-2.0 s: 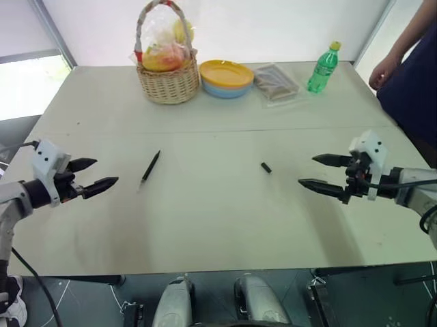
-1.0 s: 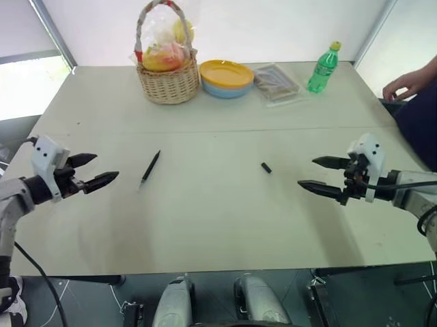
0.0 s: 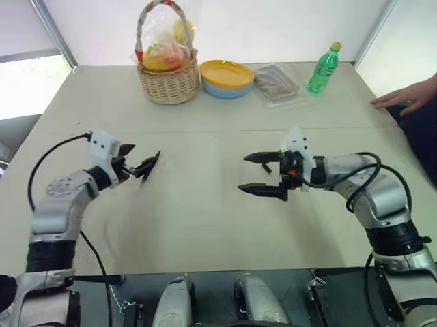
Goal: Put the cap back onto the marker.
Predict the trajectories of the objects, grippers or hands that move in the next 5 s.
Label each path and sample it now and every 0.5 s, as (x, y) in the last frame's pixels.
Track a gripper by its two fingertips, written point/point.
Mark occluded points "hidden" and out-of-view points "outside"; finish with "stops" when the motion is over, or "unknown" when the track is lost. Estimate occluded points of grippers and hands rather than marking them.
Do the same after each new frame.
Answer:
black marker: (150, 168) (150, 168) (153, 168) (154, 169) (146, 167) (161, 150) (165, 159) (163, 161) (174, 150) (190, 151) (200, 157)
small black marker cap: (266, 168) (266, 168) (266, 168) (266, 168) hidden (266, 168) (266, 168) (264, 168) (258, 155) (249, 150) (243, 154)
left gripper: (135, 145)/(157, 159) (135, 156)/(159, 165) (141, 161)/(162, 167) (154, 163)/(161, 166) (152, 163)/(154, 166) (167, 146)/(169, 151) (169, 155)/(171, 159) (169, 158)/(171, 162) (179, 146)/(181, 150) (195, 148)/(197, 152) (205, 154)/(206, 158)
right gripper: (243, 159)/(238, 187) (243, 160)/(235, 187) (244, 160)/(234, 185) (249, 156)/(237, 180) (277, 142)/(254, 155) (278, 167)/(252, 176) (280, 166)/(256, 175) (267, 166)/(260, 170) (258, 153)/(256, 157) (248, 149)/(247, 153) (242, 153)/(241, 157)

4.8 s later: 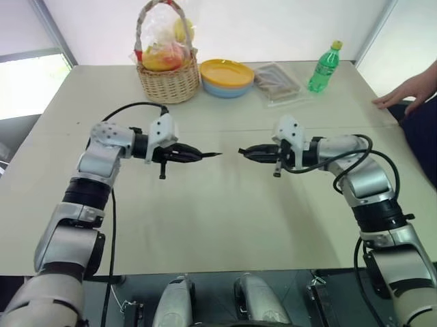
black marker: (197, 156) (205, 158) (208, 159) (207, 161) (204, 159) (203, 158) (203, 160) (204, 160) (206, 161) (208, 162) (211, 166)
small black marker cap: (245, 153) (240, 156) (237, 159) (237, 161) (237, 163) (236, 163) (235, 162) (235, 162) (235, 162) (234, 163) (234, 167)
left gripper: (201, 153)/(203, 157) (209, 156)/(211, 160) (213, 157)/(214, 161) (212, 160)/(213, 163) (209, 157)/(210, 161) (208, 157)/(209, 160) (208, 158)/(209, 162) (209, 158)/(209, 162) (211, 160)/(212, 163) (214, 161)/(215, 164) (216, 163)/(216, 168)
right gripper: (244, 151)/(243, 155) (239, 155)/(238, 159) (237, 157)/(236, 161) (236, 160)/(235, 163) (237, 162)/(235, 165) (236, 162)/(234, 165) (235, 161)/(234, 164) (235, 161)/(233, 164) (235, 161)/(233, 165) (234, 161)/(233, 165) (235, 166)/(234, 170)

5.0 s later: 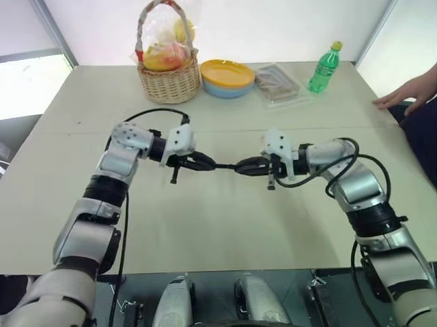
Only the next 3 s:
black marker: (211, 166) (208, 155) (206, 156) (188, 154) (170, 153) (160, 165) (160, 168)
small black marker cap: (234, 167) (229, 156) (226, 157) (203, 148) (180, 140) (167, 152) (167, 155)
left gripper: (216, 163)/(216, 168) (214, 154)/(214, 157) (212, 155)/(212, 159) (192, 153)/(193, 156) (171, 151)/(174, 153) (154, 161)/(168, 165) (149, 158)/(172, 165)
right gripper: (235, 166)/(234, 170) (230, 154)/(230, 158) (227, 155)/(227, 159) (234, 148)/(231, 166) (240, 142)/(235, 174) (233, 148)/(229, 179) (238, 146)/(233, 176)

